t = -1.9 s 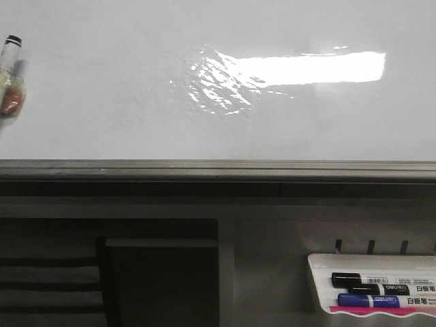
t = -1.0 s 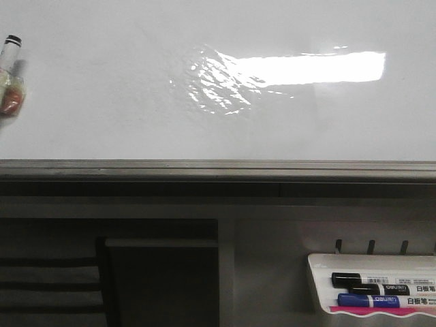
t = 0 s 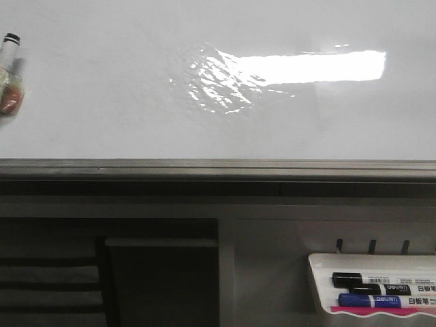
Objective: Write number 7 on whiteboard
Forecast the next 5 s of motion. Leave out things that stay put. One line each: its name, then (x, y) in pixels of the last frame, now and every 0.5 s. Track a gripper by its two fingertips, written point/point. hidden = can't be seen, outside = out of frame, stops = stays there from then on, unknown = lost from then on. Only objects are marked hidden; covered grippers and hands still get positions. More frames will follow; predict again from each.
black marker with taped red magnet: (9, 80) (9, 80) (9, 80) (9, 80) (9, 80) (9, 80) (7, 79) (8, 76) (16, 79) (67, 77) (152, 89)
left gripper: outside outside outside outside outside outside (16, 116)/(5, 87) (3, 117)/(8, 93) (4, 116)/(6, 90) (36, 119)/(29, 92) (116, 140)/(111, 101)

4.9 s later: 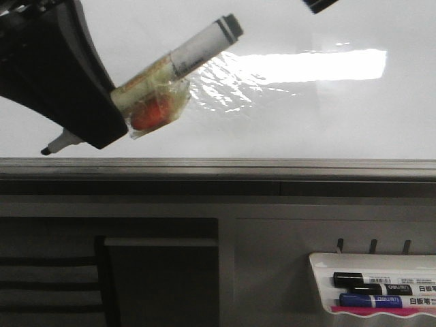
black marker with taped red magnet: (151, 89) (157, 90) (162, 92) (172, 95) (242, 66) (302, 25) (295, 41) (298, 64) (309, 103) (315, 96) (318, 42)
left gripper: (114, 140)/(109, 101) (121, 142)/(117, 101) (125, 144)/(123, 101) (116, 146)/(121, 99) (95, 139)/(109, 98) outside outside outside outside outside (75, 44)/(90, 9)
right gripper: (311, 8)/(326, 4) (227, 54)/(248, 49) (162, 89)/(186, 85) (176, 86)/(199, 81) (253, 53)/(273, 49) (315, 12)/(333, 11) (298, 31)/(316, 32) (298, 54)/(318, 54) (309, 90)/(330, 91) (321, 80)/(343, 79) (337, 24)/(359, 20)

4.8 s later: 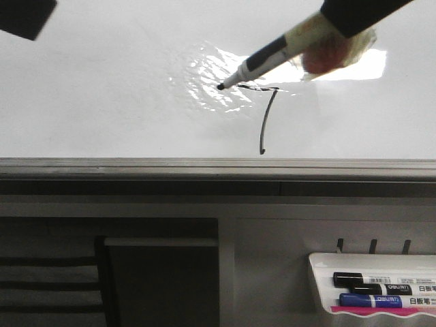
black marker with taped red magnet: (319, 42) (317, 41) (314, 39) (307, 34) (305, 40) (142, 29) (79, 42) (15, 55) (2, 74) (3, 95) (3, 95)
left gripper: (35, 37)/(54, 3) (135, 54)/(143, 18) (234, 72)/(232, 33) (271, 76)/(262, 35) (270, 83)/(262, 41) (131, 57)/(125, 26) outside outside outside outside outside
right gripper: (335, 25)/(357, 22) (340, 22)/(362, 18) (344, 20)/(367, 14) (341, 15)/(364, 10) (341, 15)/(364, 10) outside outside outside outside outside outside

